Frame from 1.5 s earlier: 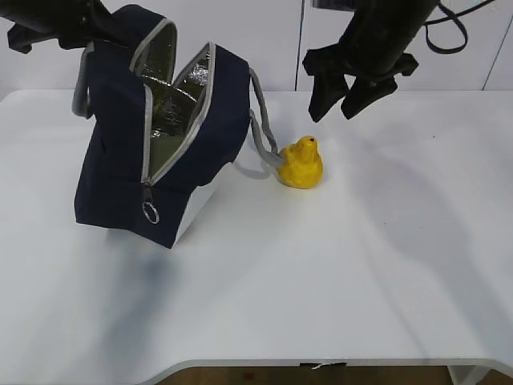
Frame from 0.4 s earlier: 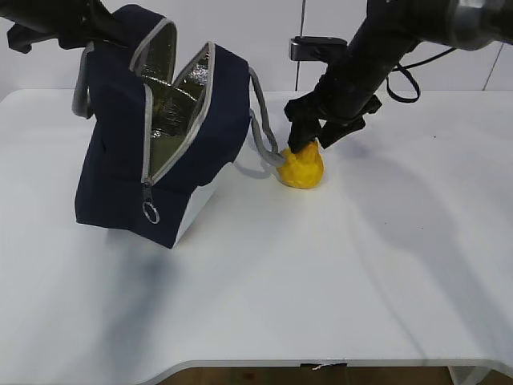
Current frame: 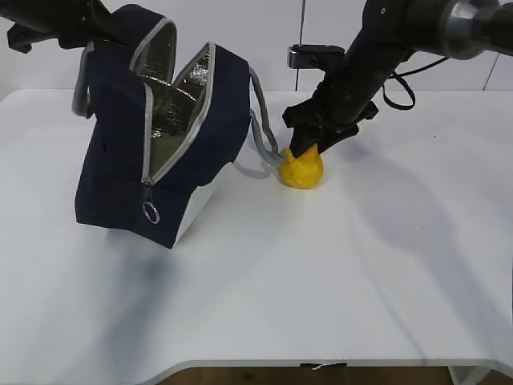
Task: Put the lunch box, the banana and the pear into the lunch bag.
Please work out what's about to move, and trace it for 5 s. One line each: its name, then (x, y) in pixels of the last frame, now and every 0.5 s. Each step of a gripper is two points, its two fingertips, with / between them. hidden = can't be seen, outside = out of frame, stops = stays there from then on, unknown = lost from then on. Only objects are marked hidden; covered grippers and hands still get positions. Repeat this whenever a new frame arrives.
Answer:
navy lunch bag: (159, 132) (159, 132) (159, 132) (163, 132) (168, 131) (173, 131) (166, 133) (166, 133) (166, 133) (173, 131) (243, 113)
yellow pear: (301, 164) (312, 132) (324, 100) (273, 53) (192, 48) (211, 146) (204, 145) (204, 144) (203, 144) (205, 143) hidden
green lunch box: (165, 156) (165, 156) (165, 156) (169, 156) (176, 156) (180, 156) (172, 156) (172, 156) (172, 156) (170, 156) hidden
robot's left gripper: (130, 40)/(130, 40) (130, 40)/(130, 40) (130, 40)/(130, 40) (134, 38)/(134, 38) (142, 36)/(142, 36) (143, 35)/(143, 35) (137, 42)/(137, 42) (135, 43)/(135, 43) (136, 43)/(136, 43) (138, 45)/(138, 45) (211, 44)/(211, 44)
robot's right gripper: (297, 154)/(317, 151) (303, 155)/(318, 152) (329, 103)/(344, 98) (279, 30)/(295, 33) (199, 23)/(216, 24) (185, 72)/(217, 71) (248, 43)/(283, 38) (275, 89)/(306, 91) (254, 99)/(278, 109) (251, 116)/(252, 116) (307, 53)/(308, 53)

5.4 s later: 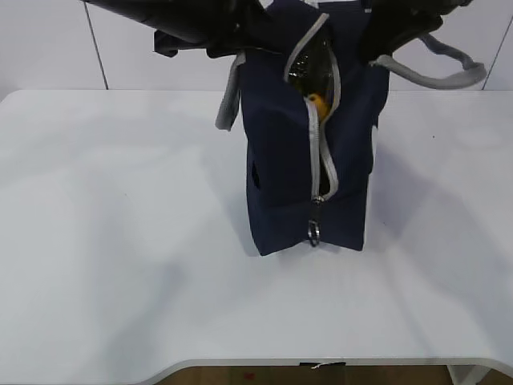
navy lunch bag: (313, 124) (329, 141) (332, 154) (335, 154) (350, 167) stops
yellow pear: (317, 110) hidden hidden hidden (362, 142) (359, 141) (357, 140) stops
robot's left gripper: (285, 40)/(285, 40) (300, 76)/(300, 76) (300, 75)/(300, 75) (300, 74)/(300, 74) (288, 75)/(310, 65) (273, 45)/(304, 32) (216, 41)/(250, 37) (175, 81)/(206, 85) (137, 148)/(165, 161) (137, 173)/(161, 186) (140, 160)/(164, 172)
robot's right gripper: (363, 61)/(364, 61) (374, 79)/(374, 79) (372, 94)/(372, 94) (386, 95)/(388, 94) (379, 85)/(412, 76) outside (502, 37)/outside outside (460, 325)/(489, 290) (445, 273)/(478, 242) (383, 287)/(405, 247)

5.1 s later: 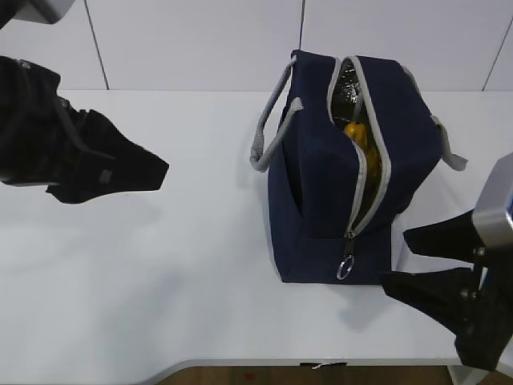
navy lunch bag: (350, 167) (350, 167) (350, 167) (350, 167) (350, 167) (350, 167) (350, 167) (348, 166) (343, 165) (337, 164) (330, 160)
robot's left gripper: (140, 160)/(164, 172) (140, 160)/(164, 172) (140, 160)/(164, 172) (142, 161)/(166, 172) (142, 161)/(166, 172) (143, 161)/(166, 172) (143, 161)/(166, 172) (143, 161)/(166, 172) (143, 161)/(167, 172) (146, 155)/(170, 164) (149, 150)/(173, 158)
robot's right gripper: (377, 288)/(398, 247) (352, 309)/(370, 271) (339, 299)/(355, 263) (329, 290)/(344, 256) (319, 287)/(331, 260) (330, 272)/(330, 272) (337, 268)/(337, 267) (348, 275)/(348, 275) (358, 239)/(358, 239) (350, 187)/(350, 187) (339, 107)/(339, 107)

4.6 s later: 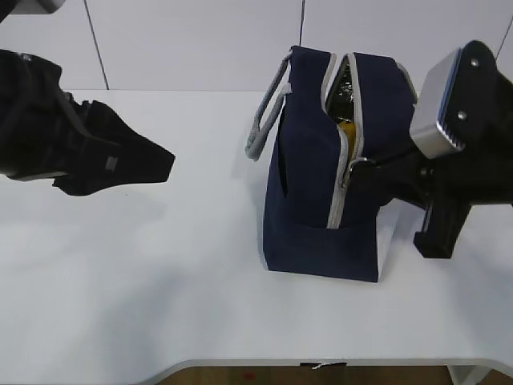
navy lunch bag: (337, 164) (329, 160) (323, 154) (319, 146) (314, 151) (310, 151) (305, 148) (305, 148) (305, 148) (303, 147) (299, 147)
robot's left gripper: (146, 155)/(171, 164) (150, 148)/(174, 156) (153, 127)/(179, 133) (164, 129)/(190, 134) (168, 123)/(193, 127) (168, 108)/(194, 111) (182, 110)/(208, 113) (211, 98)/(238, 104) (231, 102)/(257, 108) (243, 107)/(260, 111) (252, 117)/(253, 118)
robot's right gripper: (348, 178)/(348, 177) (337, 103)/(337, 102) (324, 73)/(324, 72) (325, 52)/(325, 51) (316, 57)/(317, 57) (310, 44)/(310, 44) (305, 41)/(305, 40) (306, 40)/(306, 40) (306, 40)/(306, 40) (306, 40)/(306, 40) (312, 25)/(313, 25)

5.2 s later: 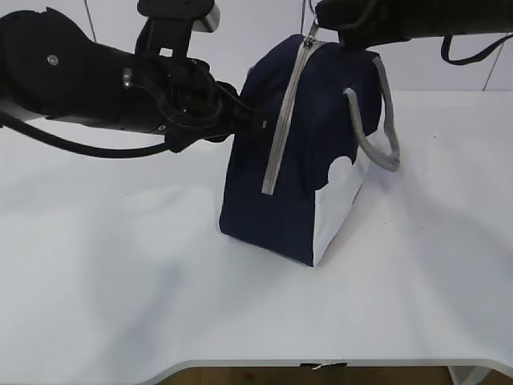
navy lunch bag: (297, 148) (293, 149) (291, 148) (289, 146) (286, 149) (287, 151) (288, 152) (289, 154) (288, 158) (284, 156) (281, 156)
robot's left gripper: (252, 120)/(252, 120) (248, 116)/(248, 116) (247, 117)/(247, 117) (246, 121)/(247, 121) (246, 126)/(246, 126) (245, 126)/(246, 126) (243, 126)/(244, 126) (243, 125)/(244, 125) (243, 126)/(243, 126) (236, 111)/(256, 118) outside
robot's right gripper: (322, 13)/(322, 13) (319, 30)/(319, 30) (307, 64)/(307, 64) (303, 44)/(304, 44) (307, 9)/(308, 8) (324, 12)/(325, 11) (341, 24)/(341, 24) (341, 54)/(341, 54) (337, 68)/(338, 69) (324, 34)/(324, 34) (323, 36)/(323, 36)

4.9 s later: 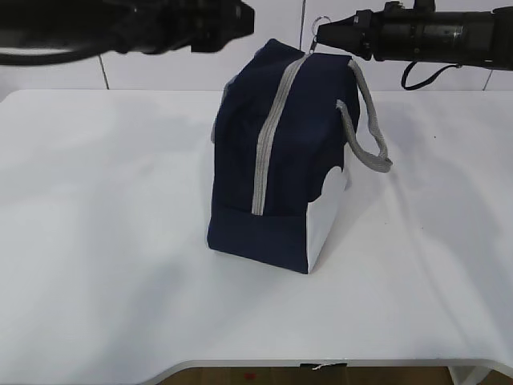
navy lunch bag: (281, 156) (281, 156) (281, 156) (280, 156) (279, 155) (277, 151) (269, 131) (264, 128) (264, 128) (266, 124) (269, 120)
robot's left gripper: (208, 16)/(249, 12) outside (251, 28)/(279, 24) (256, 44)/(283, 39) (263, 47)/(276, 43) (272, 42)/(274, 42) (273, 11)/(274, 11) (275, 9)/(276, 9) (279, 4)/(281, 4) outside outside
robot's right gripper: (323, 35)/(323, 36) (324, 36)/(324, 36) (324, 35)/(324, 36) (324, 35)/(324, 36) (324, 36)/(324, 36) (324, 36)/(324, 36) (328, 36)/(328, 36) (329, 40)/(329, 40) (328, 45)/(329, 45) (323, 63)/(323, 63) (330, 52)/(333, 55)

